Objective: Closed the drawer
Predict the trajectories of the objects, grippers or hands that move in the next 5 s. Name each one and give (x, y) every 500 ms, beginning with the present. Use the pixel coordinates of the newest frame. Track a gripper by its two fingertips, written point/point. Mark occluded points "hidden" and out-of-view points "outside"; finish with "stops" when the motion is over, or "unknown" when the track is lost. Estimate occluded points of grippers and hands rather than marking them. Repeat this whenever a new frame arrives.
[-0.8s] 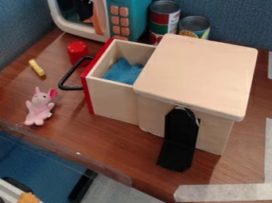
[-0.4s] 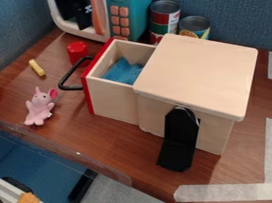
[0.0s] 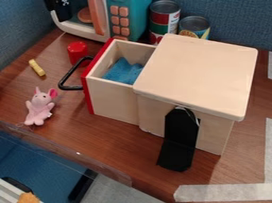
wooden drawer with red front and black handle: (118, 80) (118, 80) (118, 80) (119, 80) (121, 81) (125, 82) (133, 83) (148, 85) (161, 88) (170, 91) (173, 92)
black robot gripper: (65, 20)/(54, 11) (55, 48)/(56, 37) (51, 59)/(63, 40) (56, 65)/(68, 46) (61, 81)/(72, 65) (64, 86)/(74, 75) (75, 83)/(84, 72) (89, 89)/(97, 77) (100, 92)/(108, 80) (107, 92)/(115, 80) (109, 94)/(117, 83)

